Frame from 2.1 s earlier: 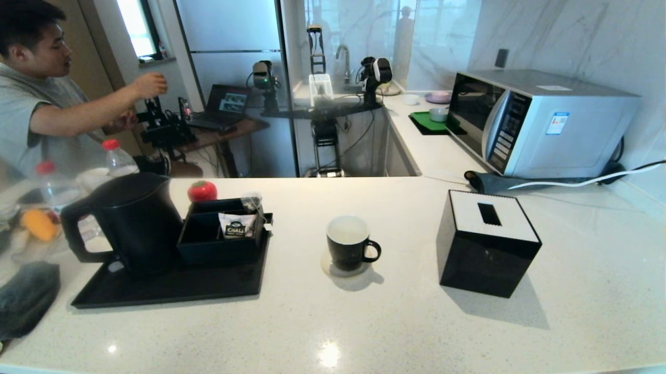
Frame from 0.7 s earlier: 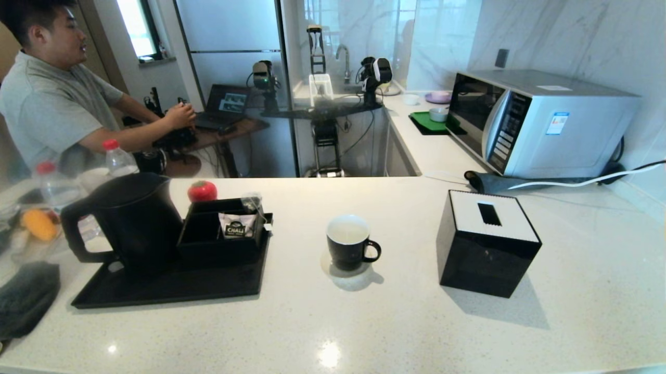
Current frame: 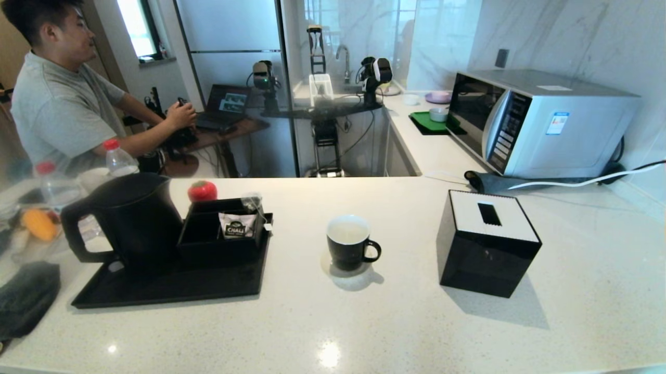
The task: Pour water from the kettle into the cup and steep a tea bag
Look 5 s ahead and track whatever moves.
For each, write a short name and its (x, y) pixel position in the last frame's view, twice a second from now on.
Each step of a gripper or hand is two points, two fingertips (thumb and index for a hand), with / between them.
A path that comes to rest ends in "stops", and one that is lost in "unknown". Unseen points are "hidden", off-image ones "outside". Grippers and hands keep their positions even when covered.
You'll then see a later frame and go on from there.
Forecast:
human hand on the right: (188, 107)/(195, 110) (188, 106)/(195, 109) (187, 100)/(194, 102) (190, 91)/(198, 94) (200, 82)/(209, 85) (210, 73)/(220, 77) (218, 72)/(229, 73) (224, 72)/(234, 73) (227, 72)/(236, 73) (225, 71)/(234, 71) (217, 68)/(225, 64)
robot's left gripper: outside outside outside (30, 256)/(49, 251) (39, 254)/(91, 242) (21, 273)/(86, 256) (14, 265)/(83, 247) (10, 262)/(81, 243) (19, 253)/(88, 235) (26, 245)/(93, 228) (27, 239)/(93, 222)

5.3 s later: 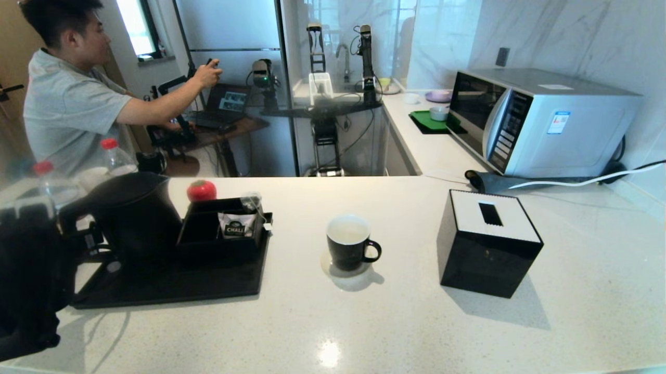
human hand on the right: (212, 65)/(220, 60) (210, 70)/(219, 71) (211, 73)/(219, 77) (211, 74)/(221, 76) (218, 76)/(227, 75) (227, 77)/(235, 75) (232, 79)/(240, 77) (237, 81)/(246, 79) stops
robot's left gripper: (26, 236)/(93, 219) (23, 229)/(90, 213) (16, 225)/(85, 210) (16, 223)/(85, 208) (30, 220)/(97, 212) (33, 217)/(99, 210) (28, 215)/(94, 209) (34, 218)/(98, 214) (36, 209)/(99, 208) (39, 207)/(101, 206) (57, 204)/(87, 203)

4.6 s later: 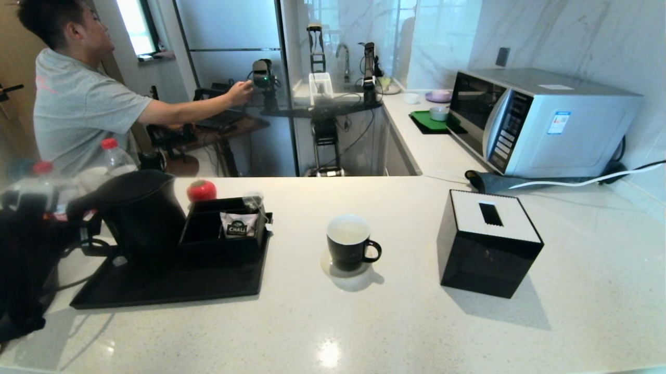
black electric kettle: (135, 218) (133, 219) (131, 220) (125, 222) (117, 223) (110, 212) (113, 203) (142, 192) (175, 194) (207, 197) (228, 201)
human hand on the right: (243, 83)/(252, 82) (239, 81)/(248, 81) (228, 75)/(238, 77) (220, 71)/(232, 76) (218, 74)/(228, 79) (219, 75)/(229, 81) (220, 75)/(229, 81) (219, 74)/(229, 81) (220, 73)/(230, 79) (221, 74)/(230, 80) (224, 79)/(231, 88)
robot's left gripper: (40, 205)/(100, 205) (63, 204)/(83, 204) (67, 204)/(82, 204) (60, 199)/(76, 198) (46, 191)/(62, 190) (32, 180)/(49, 179) (30, 165)/(48, 164) (67, 148)/(84, 148) (103, 141)/(120, 142) (142, 139)/(158, 141) (170, 143)/(185, 146)

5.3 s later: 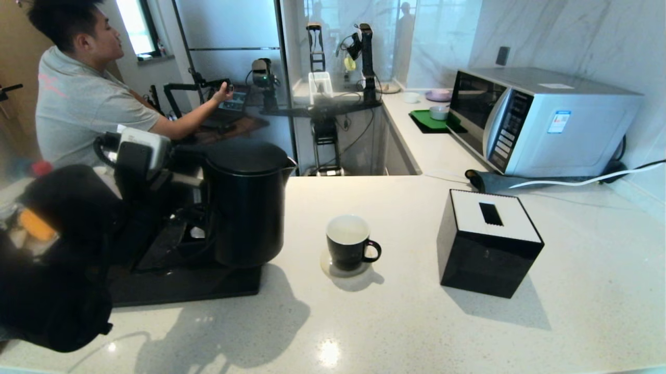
black electric kettle: (241, 204) (250, 203) (258, 208) (264, 221) (266, 232) (266, 242) (265, 249) stops
human hand on the right: (226, 83)/(232, 92) (231, 93)/(233, 99) (230, 89)/(233, 95) (224, 78)/(229, 87) (221, 78)/(227, 88) (211, 66)/(219, 75) (211, 73)/(217, 83) (211, 79)/(215, 89) (202, 79)/(206, 91) (204, 82)/(211, 96) (207, 72)/(217, 82)
human hand on the left: (175, 125)/(182, 128) (175, 125)/(182, 128) (175, 125)/(182, 128) (175, 125)/(182, 128) (175, 124)/(183, 127) (178, 122)/(185, 125) (183, 121)/(189, 124) (186, 118)/(192, 121) (164, 102)/(171, 100) (156, 90)/(164, 89) (160, 90)/(169, 91)
robot's left gripper: (178, 143)/(193, 146) (188, 142)/(203, 145) (198, 146)/(214, 150) (204, 157)/(219, 161) (207, 167)/(223, 171) (210, 177)/(226, 182) (212, 185)/(227, 190) (214, 192)/(228, 197) (215, 192)/(229, 197) (216, 190)/(230, 195) (221, 186)/(234, 192)

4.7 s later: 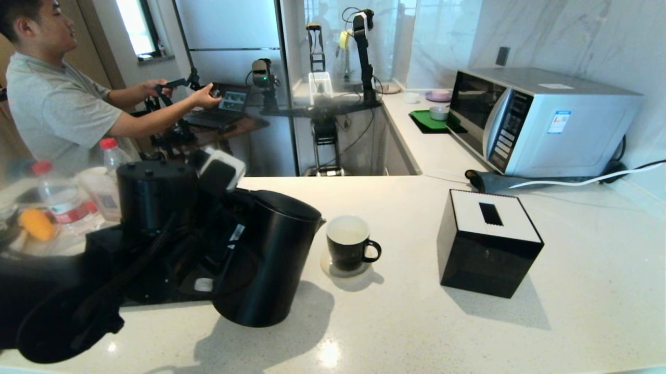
black electric kettle: (260, 255) (266, 250) (270, 249) (273, 244) (275, 240) (274, 241) stops
human hand on the right: (211, 85)/(221, 99) (202, 60)/(214, 67) (220, 68)/(229, 74) (235, 74)/(242, 82) (239, 76)/(245, 83) (241, 76)/(247, 83) (242, 75)/(249, 82) (236, 72)/(243, 75) (224, 68)/(230, 61) (220, 84)/(223, 77) (225, 98)/(231, 92)
human hand on the left: (160, 86)/(170, 89) (160, 93)/(169, 93) (162, 97)/(170, 97) (163, 99)/(171, 99) (164, 99)/(173, 99) (164, 99)/(173, 99) (164, 99)/(173, 99) (163, 97)/(172, 97) (161, 95)/(170, 92) (157, 93)/(164, 89) (163, 92)/(170, 87)
robot's left gripper: (217, 189)/(231, 195) (224, 187)/(237, 193) (230, 186)/(243, 192) (237, 178)/(249, 185) stops

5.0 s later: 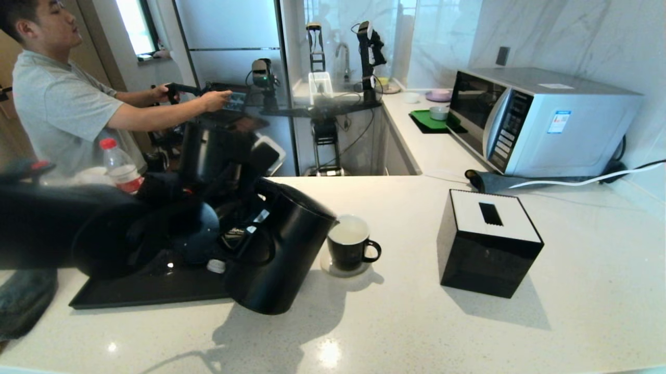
black electric kettle: (274, 245) (270, 247) (268, 249) (269, 247) (270, 245) (271, 245) (272, 245) (273, 245) (268, 234) (245, 218) (216, 207)
human hand on the left: (163, 92)/(170, 87) (170, 91)/(177, 85) (169, 90)/(176, 85) (170, 89)/(181, 84) (170, 90)/(181, 85) (171, 91)/(182, 86) (172, 91)/(183, 86) (172, 91)/(183, 86) (171, 91)/(182, 86) (167, 92)/(177, 86) (163, 92)/(172, 85)
robot's left gripper: (242, 179)/(253, 188) (241, 182)/(252, 190) (239, 182)/(250, 191) (239, 180)/(251, 189) (240, 179)/(251, 188) (241, 180)/(252, 189) (241, 180)/(253, 189) (237, 181)/(250, 189) (226, 170)/(240, 176) (197, 158)/(214, 163) (113, 146)/(135, 149)

